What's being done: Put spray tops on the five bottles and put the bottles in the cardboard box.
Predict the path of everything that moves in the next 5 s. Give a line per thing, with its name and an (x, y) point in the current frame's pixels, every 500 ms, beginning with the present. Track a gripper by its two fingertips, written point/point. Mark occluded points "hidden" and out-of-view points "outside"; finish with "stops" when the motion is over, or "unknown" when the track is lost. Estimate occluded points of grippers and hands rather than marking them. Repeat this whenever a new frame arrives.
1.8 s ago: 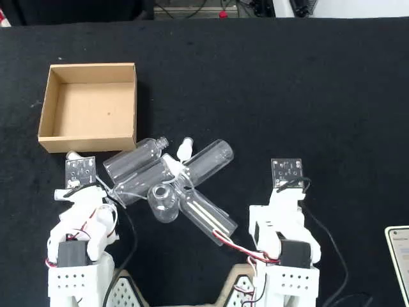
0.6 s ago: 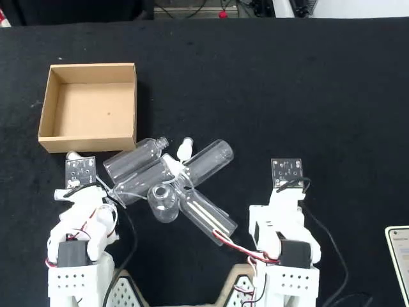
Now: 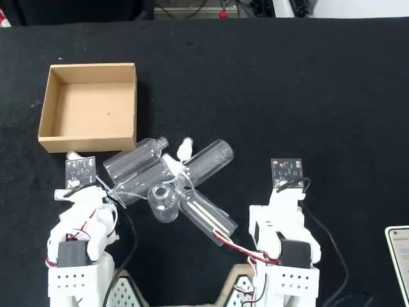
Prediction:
left gripper: (101, 211)/(96, 211) (101, 211)/(96, 211) (101, 211)/(96, 211) (101, 211)/(96, 211) (101, 211)/(96, 211) (101, 211)/(96, 211) (101, 211)/(96, 211) (101, 211)/(96, 211) (93, 204)/(87, 204) (99, 180)/(90, 179) (121, 165)/(94, 163)
right gripper: (268, 214)/(273, 214) (268, 214)/(273, 214) (268, 214)/(273, 214) (268, 214)/(273, 214) (268, 214)/(273, 214) (267, 201)/(273, 201) (267, 188)/(272, 188) (266, 173)/(272, 172) (264, 164)/(269, 163) (260, 165)/(265, 164) (257, 167)/(262, 166)

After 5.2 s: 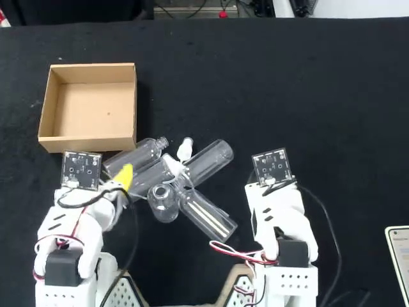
clear plastic bottle: (164, 203) (171, 217) (173, 266) (172, 269) (172, 269) (172, 269) (172, 269) (168, 268) (169, 264) (179, 255) (181, 252)
left gripper: (130, 164)/(93, 161) (163, 197)/(129, 176) (149, 190)/(118, 174) (156, 217)/(133, 194) (154, 236)/(141, 211) (153, 251)/(157, 225) (152, 266)/(173, 239) (148, 272)/(173, 246) (148, 278)/(171, 246) (161, 270)/(178, 240) (172, 268)/(180, 235)
right gripper: (256, 168)/(261, 166) (256, 168)/(261, 166) (256, 168)/(261, 166) (256, 168)/(261, 166) (260, 167)/(265, 166) (269, 165)/(274, 165) (279, 163)/(284, 163) stops

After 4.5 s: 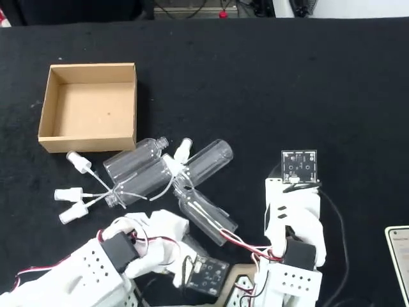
clear plastic bottle: (179, 255) (181, 252) (184, 249) (183, 248) (183, 263) (183, 267) (184, 258) (185, 254) (175, 249) (155, 241) (142, 235)
left gripper: (161, 270)/(178, 240) (172, 268)/(180, 235) (183, 265)/(181, 230) (158, 251)/(153, 221) (164, 274)/(164, 240) (188, 280)/(185, 244) (200, 268)/(189, 235) (210, 264)/(194, 230) (195, 263)/(181, 229) (175, 251)/(159, 223) (161, 240)/(141, 217)
right gripper: (281, 163)/(286, 163) (281, 163)/(286, 163) (281, 163)/(286, 163) (281, 163)/(286, 163) (281, 163)/(286, 163) (288, 162)/(293, 162) (292, 162)/(297, 162) (335, 182)/(339, 184) (335, 182)/(339, 184) (323, 182)/(328, 184) (305, 182)/(310, 183)

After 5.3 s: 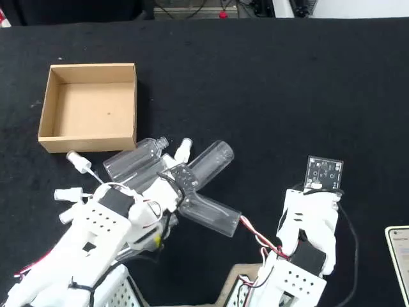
clear plastic bottle: (141, 238) (141, 240) (141, 241) (142, 241) (142, 241) (141, 239) (130, 221) (98, 191) (90, 182) (94, 175) (101, 171)
left gripper: (158, 246)/(139, 221) (155, 255)/(136, 226) (158, 255)/(138, 226) (161, 256)/(140, 226) (163, 256)/(141, 226) (159, 249)/(142, 225) (153, 226)/(131, 206) (118, 188)/(92, 179) (112, 171)/(82, 167) (116, 161)/(84, 158) (121, 157)/(89, 154)
right gripper: (304, 182)/(309, 184) (304, 182)/(309, 184) (304, 182)/(309, 184) (304, 182)/(309, 184) (304, 182)/(309, 184) (304, 182)/(309, 184) (296, 185)/(301, 185) (260, 143)/(270, 141) (197, 144)/(216, 139) (177, 149)/(199, 147) (174, 154)/(194, 154)

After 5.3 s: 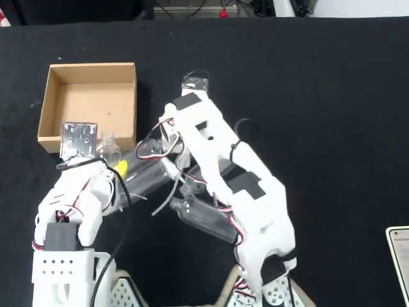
clear plastic bottle: (105, 173) (109, 174) (152, 157) (166, 149) (165, 146) stops
white spray top: (182, 160) (182, 124) (244, 57) (242, 36) (203, 43) (191, 37) (195, 35) (180, 57) (168, 80) (167, 105) (171, 112)
left gripper: (125, 161)/(94, 156) (129, 160)/(96, 156) (175, 149)/(146, 135) (191, 142)/(161, 128) (191, 137)/(159, 125) stops
right gripper: (176, 156)/(191, 157) (175, 115)/(191, 116) (233, 43)/(257, 45) (228, 22)/(255, 22) (187, 33)/(214, 26) (175, 28)/(201, 20) (178, 24)/(205, 17) (164, 51)/(190, 41) (153, 77)/(176, 66) (154, 101)/(173, 91) (159, 112)/(178, 101)

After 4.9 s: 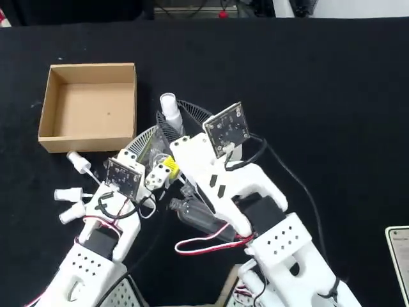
clear plastic bottle: (164, 146) (164, 145) (128, 125) (83, 100) (58, 80) (70, 86) (64, 79) stops
white spray top: (171, 111) (172, 113) (128, 91) (73, 63) (44, 37) (61, 45) (53, 41) (51, 40) stops
left gripper: (189, 136)/(158, 125) (189, 135)/(157, 124) (150, 110)/(115, 105) (101, 79)/(63, 81) (73, 58)/(37, 64) (84, 69)/(54, 72) (76, 56)/(47, 62) (73, 56)/(45, 62) stops
right gripper: (158, 111)/(177, 100) (163, 120)/(182, 105) (167, 125)/(184, 113) (170, 130)/(185, 121) (163, 141)/(177, 133) (160, 146)/(173, 137) stops

